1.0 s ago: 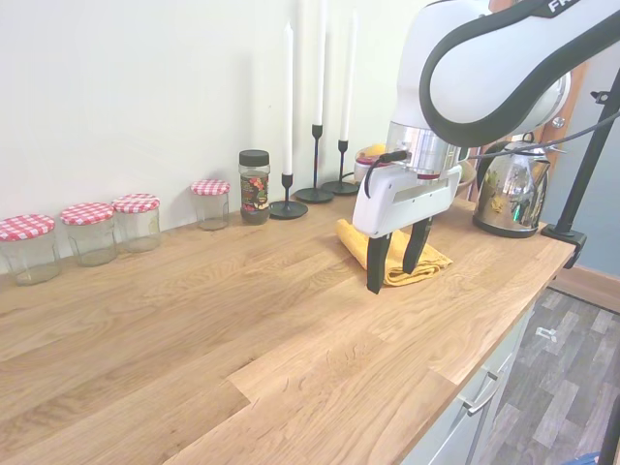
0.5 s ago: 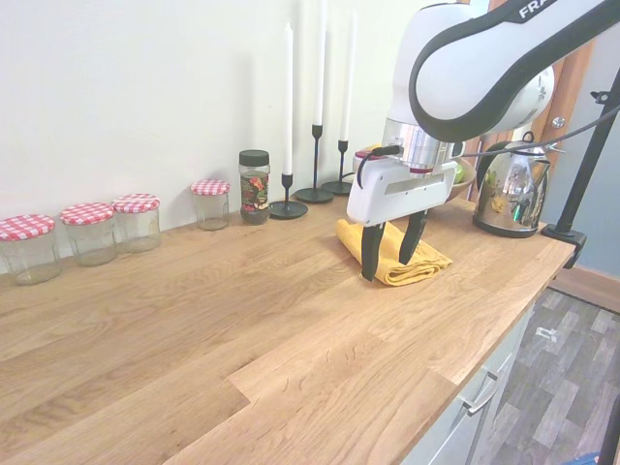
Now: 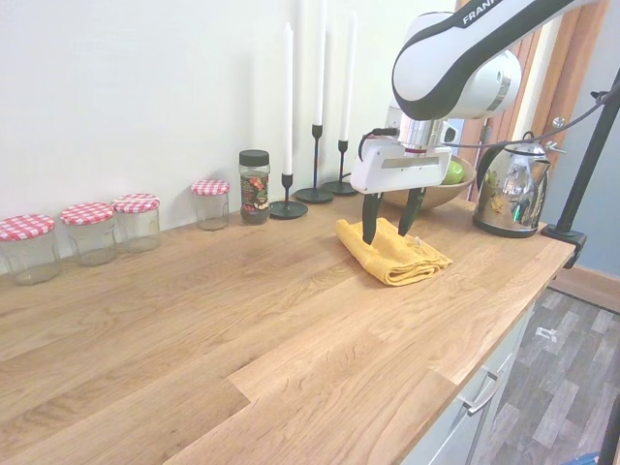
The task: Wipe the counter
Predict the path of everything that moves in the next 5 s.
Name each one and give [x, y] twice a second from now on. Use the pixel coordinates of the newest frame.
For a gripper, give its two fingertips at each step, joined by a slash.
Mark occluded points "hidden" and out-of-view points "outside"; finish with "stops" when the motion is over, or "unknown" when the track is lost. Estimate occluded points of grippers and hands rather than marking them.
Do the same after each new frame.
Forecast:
folded yellow cloth: [392, 252] [392, 252] [392, 252] [393, 251] [393, 250] [393, 249] [392, 249] [368, 257] [329, 276] [288, 313] [276, 332]
black two-finger gripper: [368, 243]/[402, 235] [377, 243]/[410, 236] [384, 243]/[415, 238] [385, 246]/[412, 240] [385, 250]/[408, 241] [387, 250]/[403, 242] [387, 250]/[400, 242] [363, 257]/[376, 249] [326, 276]/[338, 264] [285, 311]/[298, 297] [274, 327]/[287, 312]

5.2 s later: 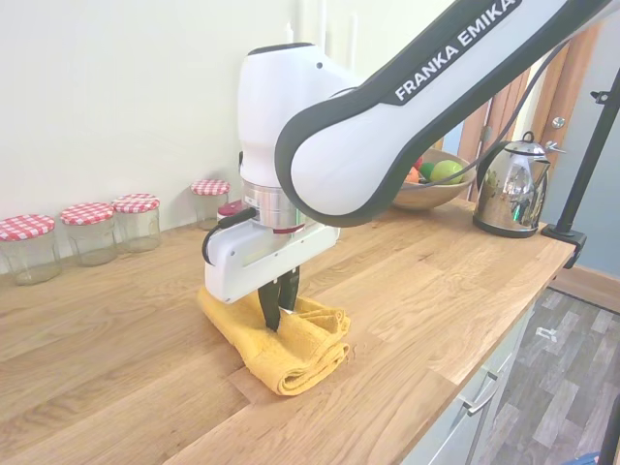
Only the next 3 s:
folded yellow cloth: [275, 336] [318, 293] [366, 257] [393, 242] stops
black two-finger gripper: [272, 331]/[286, 315] [314, 292]/[326, 279] [361, 258]/[373, 248] [387, 244]/[401, 235] [387, 244]/[404, 234] [391, 238]/[414, 231] [395, 232]/[424, 227]

